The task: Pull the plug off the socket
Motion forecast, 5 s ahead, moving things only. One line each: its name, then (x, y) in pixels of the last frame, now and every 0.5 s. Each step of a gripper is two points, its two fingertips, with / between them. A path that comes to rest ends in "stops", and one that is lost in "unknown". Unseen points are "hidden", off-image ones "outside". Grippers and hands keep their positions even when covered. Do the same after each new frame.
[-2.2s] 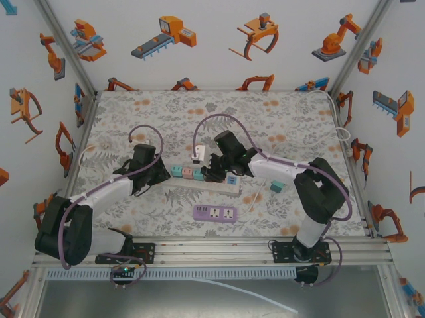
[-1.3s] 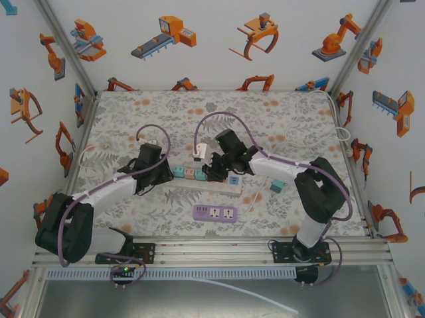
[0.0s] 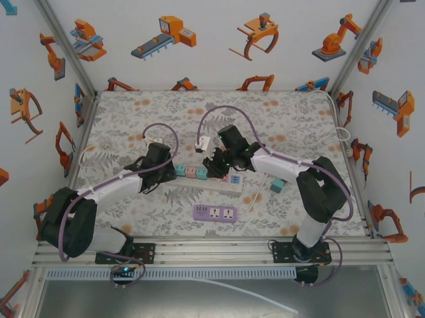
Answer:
salmon pink plug: hidden hidden (261, 148) (302, 166) (304, 171) stops
robot's left gripper: (164, 167)/(174, 166) (164, 167)/(174, 166) (161, 174)/(173, 172) (176, 160)/(192, 167) (173, 161)/(190, 168) (157, 162)/(179, 163) (151, 163)/(173, 161) (147, 167)/(168, 161) (151, 172)/(169, 166) (157, 173)/(170, 169) (161, 175)/(173, 170)
robot's right gripper: (201, 170)/(203, 163) (201, 158)/(204, 151) (261, 129)/(267, 129) (319, 156)/(322, 162) (316, 162)/(317, 168) (321, 159)/(325, 173) (285, 136)/(299, 141) (209, 165)/(216, 150) (192, 176)/(194, 162) (190, 173)/(191, 167) (190, 174)/(191, 167)

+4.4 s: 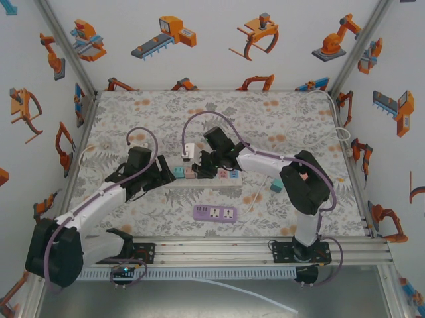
teal plug: hidden hidden hidden hidden hidden (198, 161) (220, 154) (260, 168) (274, 190) (274, 203) (276, 205)
robot's left gripper: (156, 173)/(170, 168) (160, 175)/(173, 170) (163, 174)/(173, 170) (162, 173)/(173, 169) (162, 172)/(173, 169) (162, 172)/(173, 169) (159, 172)/(172, 170) (172, 165)/(186, 171) (166, 161)/(185, 168) (160, 161)/(181, 166) (154, 163)/(176, 164)
robot's right gripper: (190, 173)/(191, 167) (190, 174)/(191, 167) (190, 173)/(191, 167) (190, 173)/(191, 166) (190, 170)/(191, 164) (189, 163)/(191, 156) (207, 134)/(213, 130) (276, 149)/(281, 152) (279, 187)/(284, 191) (278, 192)/(286, 199) (282, 179)/(293, 187)

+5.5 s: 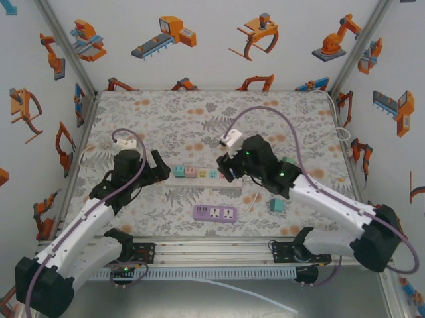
dusty pink plug: (190, 172) hidden hidden hidden hidden hidden hidden hidden (244, 149) (290, 168) (293, 188)
robot's left gripper: (143, 165)/(165, 159) (148, 166)/(164, 160) (153, 166)/(165, 161) (162, 171)/(172, 167) (163, 174)/(173, 170) (163, 173)/(173, 170) (163, 173)/(173, 169) (160, 167)/(171, 165) (175, 163)/(186, 167) (185, 165)/(199, 180) (174, 159)/(193, 171)
robot's right gripper: (216, 159)/(226, 149) (182, 174)/(184, 161) (179, 173)/(180, 166) (179, 173)/(179, 166) (179, 173)/(179, 167) (179, 172)/(180, 166) (177, 166)/(178, 160) (179, 155)/(182, 148) (233, 129)/(239, 129) (301, 154)/(305, 159) (309, 180)/(312, 187)

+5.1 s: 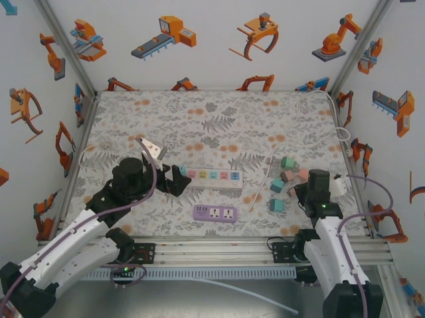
teal plug: (180, 171) (180, 171) (180, 171) (180, 171) hidden hidden hidden hidden hidden (181, 169) (186, 164)
robot's left gripper: (170, 158)/(190, 170) (149, 160)/(172, 162) (140, 162)/(163, 157) (141, 165)/(157, 156) (148, 163)/(158, 157) (155, 166)/(163, 161) (159, 169)/(167, 165) (161, 171)/(168, 167) (160, 171)/(168, 167) (159, 171)/(166, 168) (157, 169)/(165, 166)
robot's right gripper: (308, 183)/(311, 189) (309, 182)/(313, 198) (249, 144)/(267, 145) (180, 170)/(188, 154) (170, 176)/(173, 164) (169, 171)/(170, 165) (169, 172)/(170, 165) (168, 172)/(170, 165) (169, 172)/(170, 165) (170, 171)/(171, 164) (175, 163)/(177, 156)

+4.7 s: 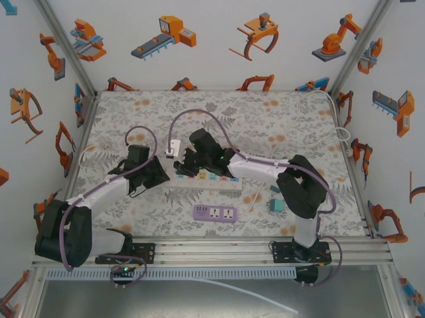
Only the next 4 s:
teal plug: (181, 169) (190, 160) (228, 161) (265, 161) (303, 162) (303, 163) hidden hidden hidden
robot's left gripper: (157, 172)/(165, 169) (158, 160)/(167, 158) (177, 159)/(188, 165) (195, 165)/(205, 182) (189, 160)/(201, 178) (185, 157)/(199, 173) (144, 153)/(169, 157) (103, 170)/(128, 165) (112, 153)/(135, 149)
robot's right gripper: (171, 168)/(172, 161) (182, 153)/(186, 148) (251, 135)/(257, 136) (319, 147)/(322, 153) (315, 154)/(317, 159) (317, 152)/(322, 165) (299, 146)/(314, 153) (284, 154)/(307, 156) (288, 148)/(311, 151)

